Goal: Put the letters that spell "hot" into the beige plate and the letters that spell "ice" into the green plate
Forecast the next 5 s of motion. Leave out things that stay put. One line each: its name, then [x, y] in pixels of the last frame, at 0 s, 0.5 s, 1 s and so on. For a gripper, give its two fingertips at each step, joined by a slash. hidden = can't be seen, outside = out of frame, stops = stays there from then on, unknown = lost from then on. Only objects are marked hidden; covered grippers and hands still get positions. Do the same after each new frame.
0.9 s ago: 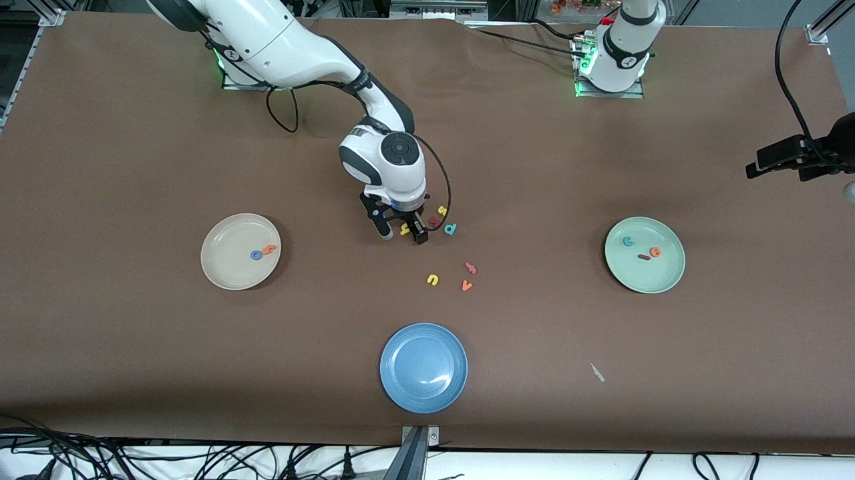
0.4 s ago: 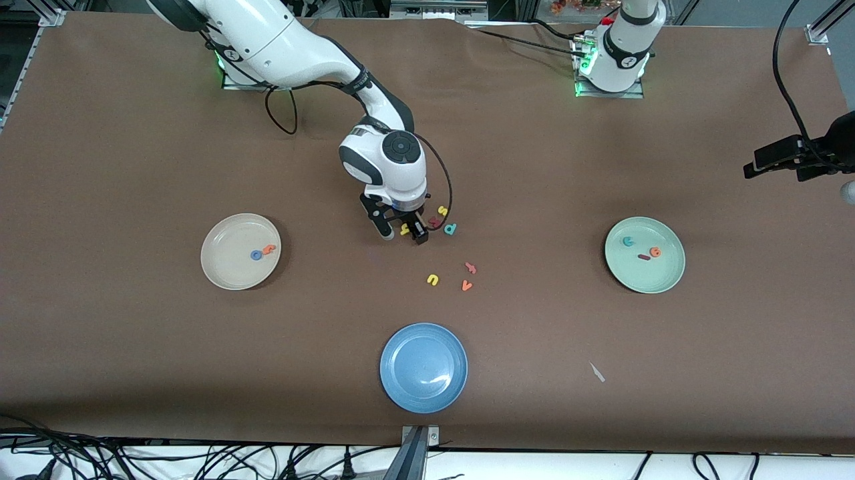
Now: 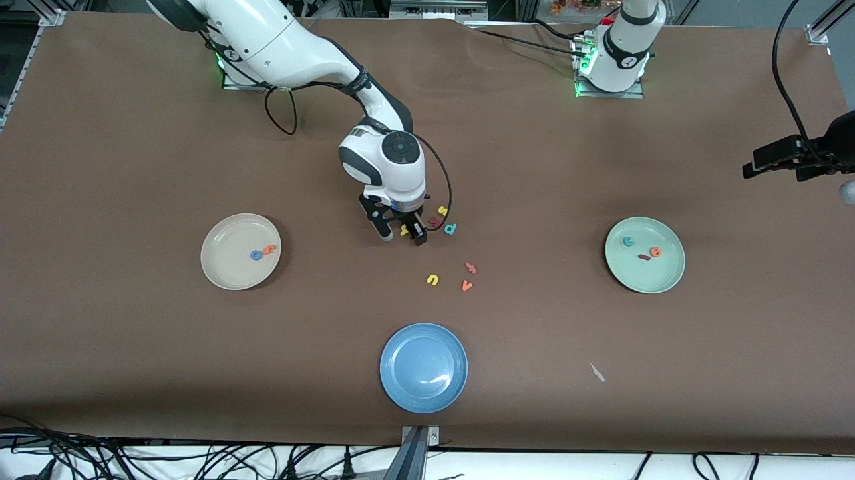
yellow letter h: [405, 229] hidden hidden hidden hidden hidden hidden hidden [235, 261] stops
robot's right gripper: [405, 226]/[414, 239] [405, 232]/[409, 237] [403, 234]/[406, 240] [391, 236]/[394, 241] [340, 238]/[345, 242] [275, 245]/[281, 248] [216, 254]/[224, 255] [205, 253]/[213, 254] [200, 252]/[222, 253] [175, 236]/[209, 239] [131, 201]/[178, 203]

